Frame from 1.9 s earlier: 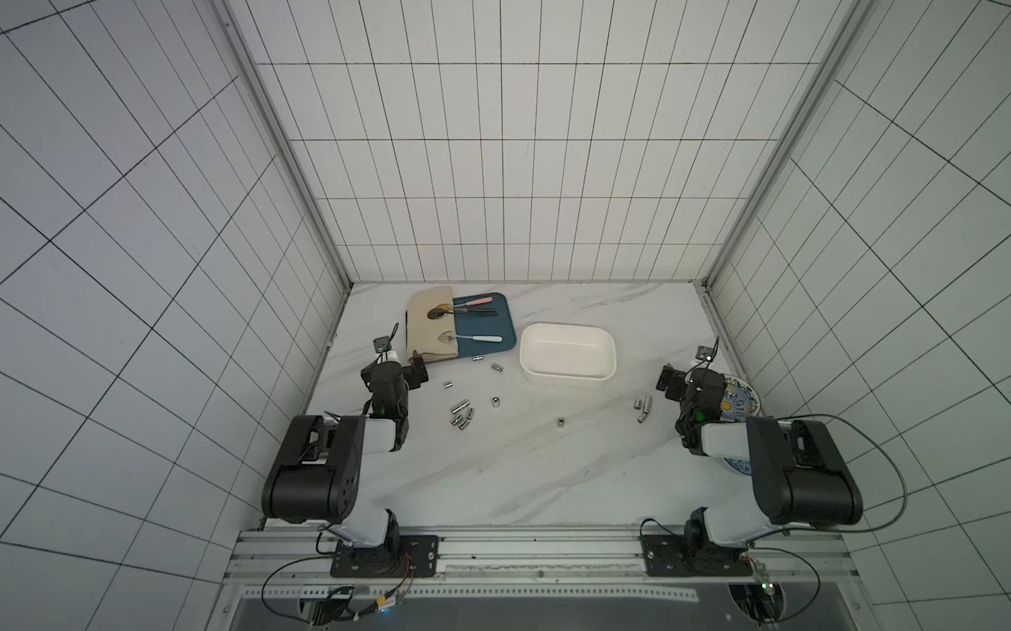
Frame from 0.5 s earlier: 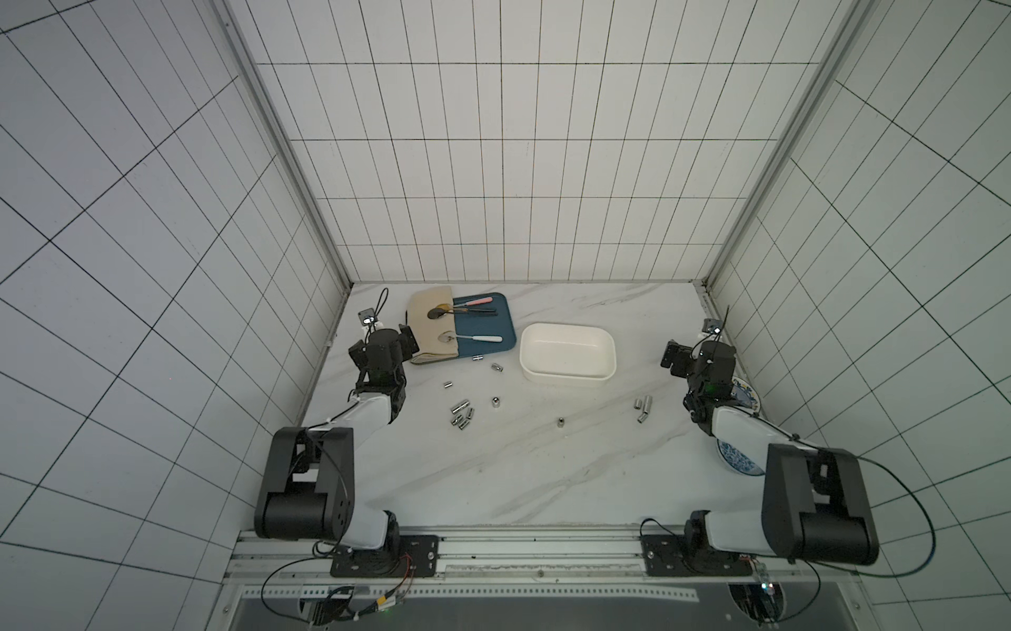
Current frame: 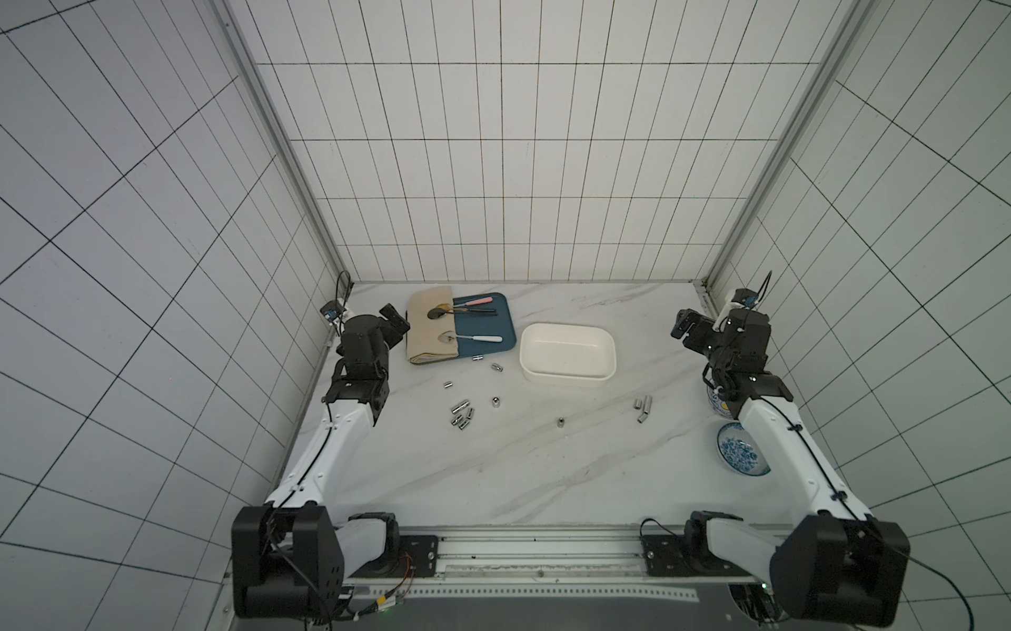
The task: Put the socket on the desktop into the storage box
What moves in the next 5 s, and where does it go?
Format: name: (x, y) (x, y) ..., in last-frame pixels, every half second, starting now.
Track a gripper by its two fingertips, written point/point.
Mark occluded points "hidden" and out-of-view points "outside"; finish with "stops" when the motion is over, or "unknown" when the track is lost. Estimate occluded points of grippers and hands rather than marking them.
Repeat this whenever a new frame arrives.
long silver socket: (646, 405) (646, 405) (646, 405) (646, 405) (646, 405) (646, 405) (646, 405) (646, 405) (639, 398) (619, 376) (598, 355)
robot's left gripper: (358, 334)/(388, 307) (428, 343)/(456, 324) (483, 379)/(514, 369) (496, 389)/(528, 381) (496, 392)/(527, 383) (497, 395)/(528, 385) (498, 395)/(529, 385) (496, 400)/(527, 390) (489, 398)/(521, 388) (466, 391)/(496, 376) (454, 393)/(484, 376)
robot's right gripper: (683, 312)/(721, 330) (671, 341)/(703, 366) (664, 376)/(695, 394) (659, 391)/(680, 403) (649, 401)/(666, 410) (646, 402)/(661, 410) (646, 405)/(659, 412) (649, 408)/(656, 412) (653, 400)/(660, 403) (625, 358)/(632, 360) (596, 351)/(602, 353)

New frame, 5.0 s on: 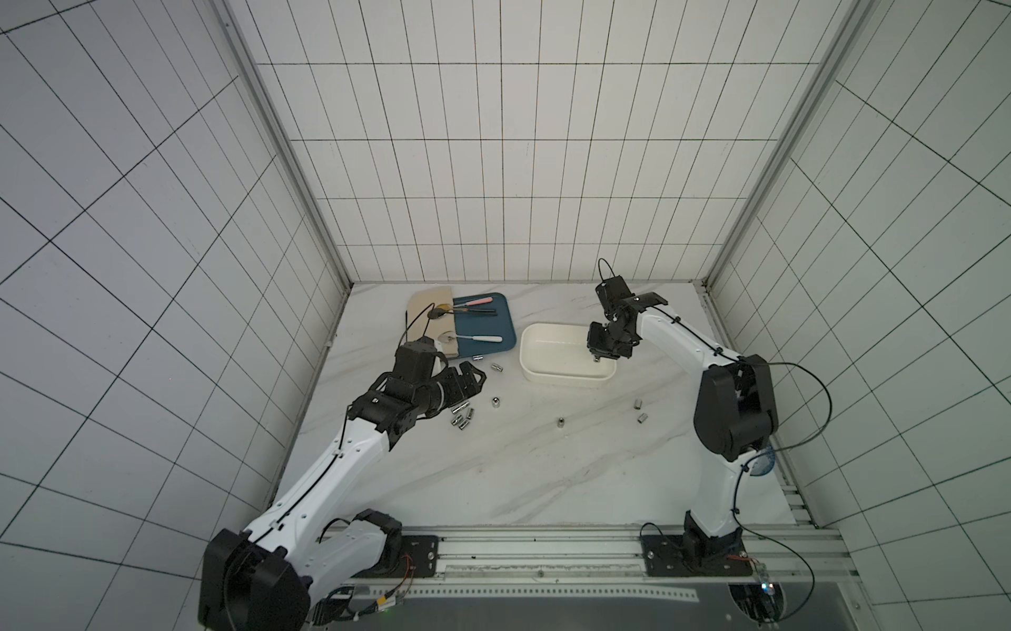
long silver socket: (597, 353) (595, 362) (590, 366) stops
robot's left gripper: (453, 393)/(484, 376) (457, 400)/(486, 383) (461, 400)/(489, 383) (462, 400)/(490, 383) (473, 407)/(503, 393) (488, 410)/(520, 400) (510, 421)/(544, 416) (522, 425)/(556, 424) stops
robot's right gripper: (595, 352)/(602, 354) (592, 363)/(599, 365) (589, 363)/(598, 366) (588, 361)/(599, 364) (592, 347)/(605, 350) (605, 356)/(621, 360) (637, 388)/(655, 394) (641, 406)/(658, 413) (639, 410)/(653, 416) (639, 416)/(651, 422) (641, 420)/(648, 423)

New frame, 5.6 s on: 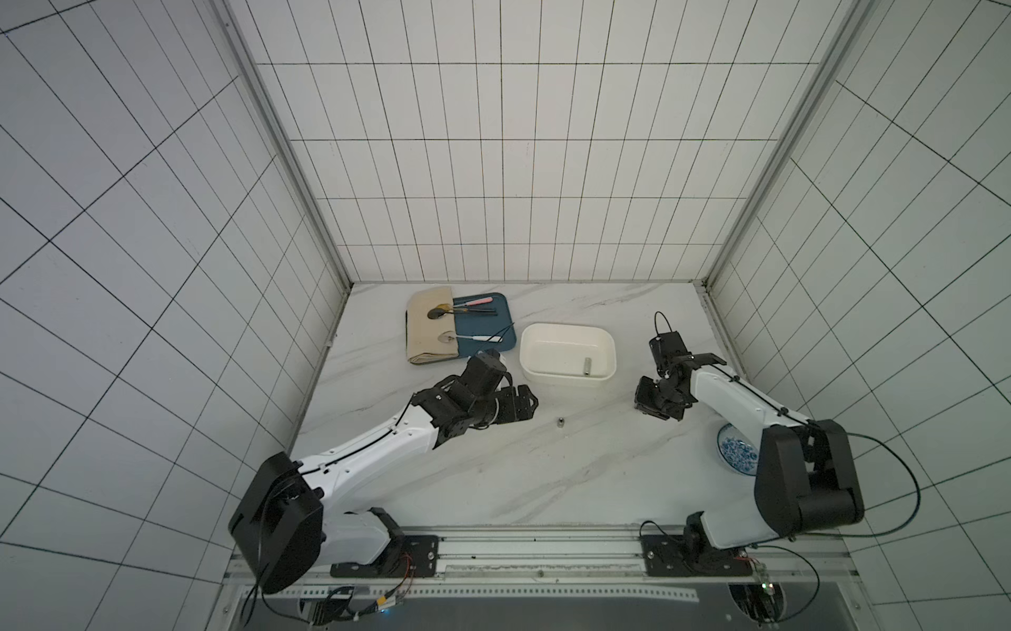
short silver socket: (641, 410) hidden hidden hidden (583, 364) (570, 364) (570, 364) (574, 364) stops
robot's left gripper: (503, 408)/(536, 402) (473, 398)/(506, 387) (464, 399)/(495, 386) (463, 400)/(494, 386) (463, 402)/(494, 388) (464, 404)/(495, 390) (470, 407)/(501, 394) (491, 414)/(523, 405) (512, 417)/(545, 412) stops
robot's right gripper: (641, 409)/(648, 412) (625, 374)/(632, 377) (599, 352)/(606, 354) (586, 358)/(593, 359) (582, 362)/(592, 365) (581, 361)/(592, 363) (584, 351)/(597, 354) (601, 361)/(615, 365) (628, 387)/(645, 392) (635, 392)/(650, 398) (633, 397)/(647, 402)

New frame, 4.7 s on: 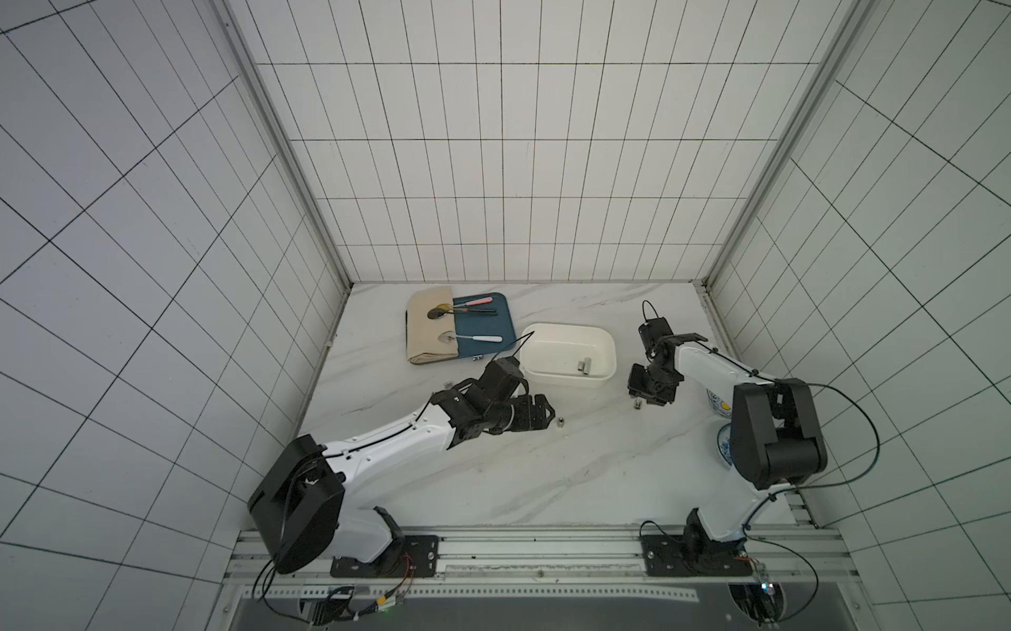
short silver socket: (580, 366) (580, 366) (580, 366) (580, 366) (580, 366) (580, 366) (580, 366) (572, 367) (553, 369) (540, 369) hidden
short silver socket: (637, 404) (637, 404) (637, 404) (637, 400) (619, 379) (597, 355) (584, 358) (584, 359) (584, 358) hidden hidden
robot's left gripper: (520, 418)/(553, 414) (520, 417)/(553, 413) (519, 416)/(552, 412) (510, 409)/(543, 403) (478, 397)/(510, 385) (452, 397)/(484, 382) (444, 399)/(475, 382) (443, 400)/(473, 383) (442, 403)/(472, 385) (443, 401)/(474, 386) (456, 378)/(487, 368)
robot's right gripper: (634, 396)/(648, 401) (633, 398)/(646, 403) (634, 401)/(643, 405) (635, 400)/(642, 403) (625, 375)/(632, 377) (596, 352)/(603, 353) (583, 356)/(591, 358) (580, 358)/(591, 361) (581, 352)/(592, 354) (578, 361)/(593, 363) (562, 378)/(577, 377)

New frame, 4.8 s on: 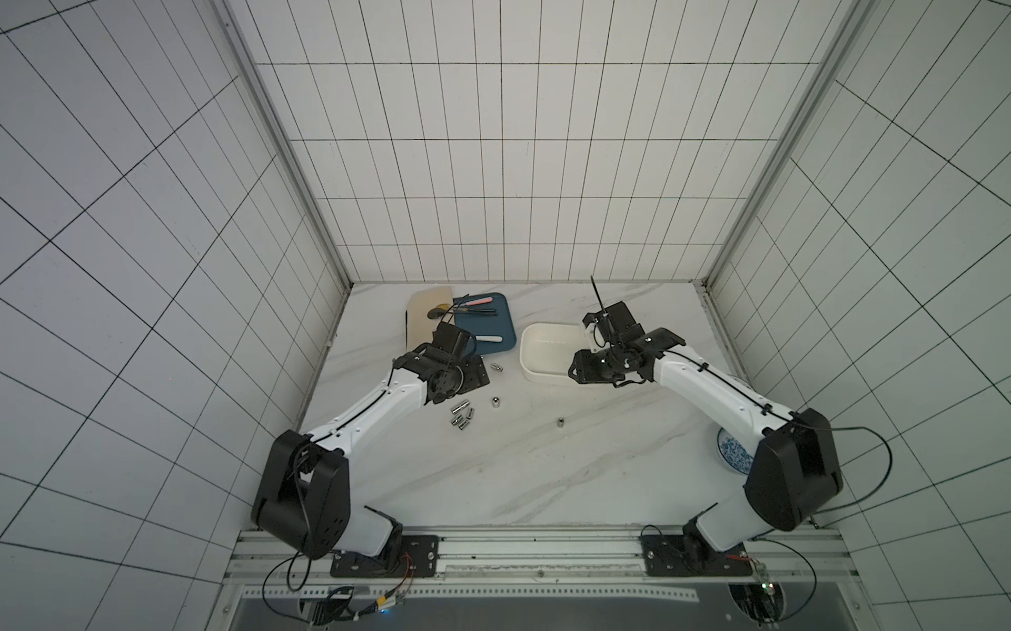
robot's left gripper: (451, 388)/(483, 375) (460, 370)/(488, 362) (465, 360)/(489, 354) (467, 359)/(488, 354) (467, 361)/(486, 356) (472, 360)/(483, 357) (475, 358)/(483, 356) (495, 339)/(504, 337) (534, 337)/(543, 335) (538, 352)/(548, 351) (537, 359)/(548, 358)

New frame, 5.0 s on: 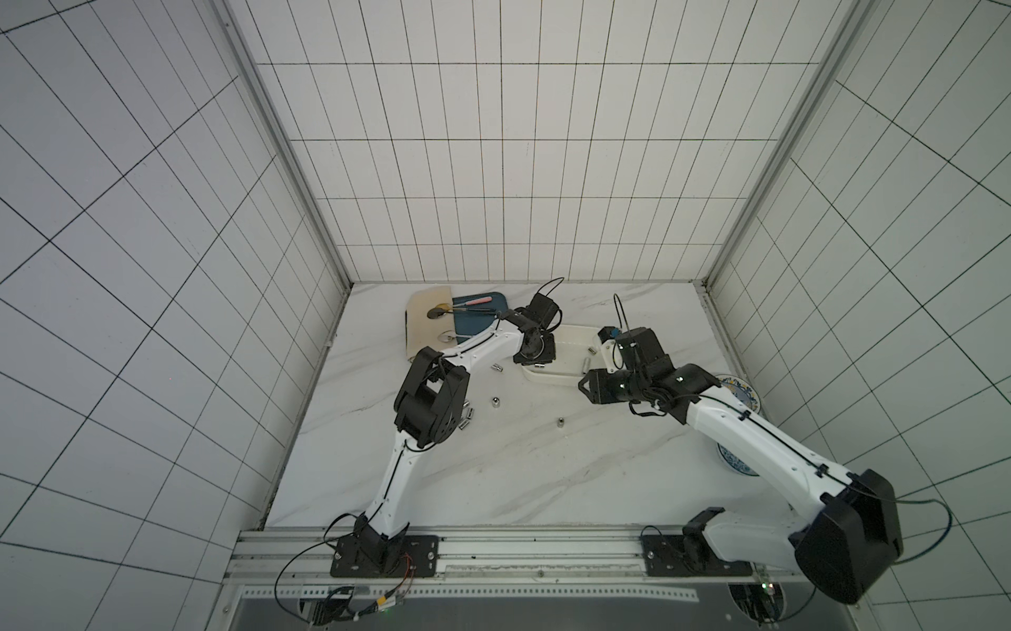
robot's left gripper: (537, 359)/(548, 358) (535, 359)/(549, 357) (528, 345)/(545, 343) (502, 352)/(526, 349) (484, 358)/(505, 352) (488, 357)/(505, 349) (487, 364)/(502, 356) (488, 368)/(502, 361) stops
robot's right gripper: (580, 385)/(595, 384) (581, 385)/(596, 383) (580, 385)/(596, 384) (573, 390)/(590, 388) (558, 394)/(575, 390) (558, 394)/(575, 390) (559, 393)/(577, 389) (560, 392)/(578, 389) (563, 389)/(581, 386) stops

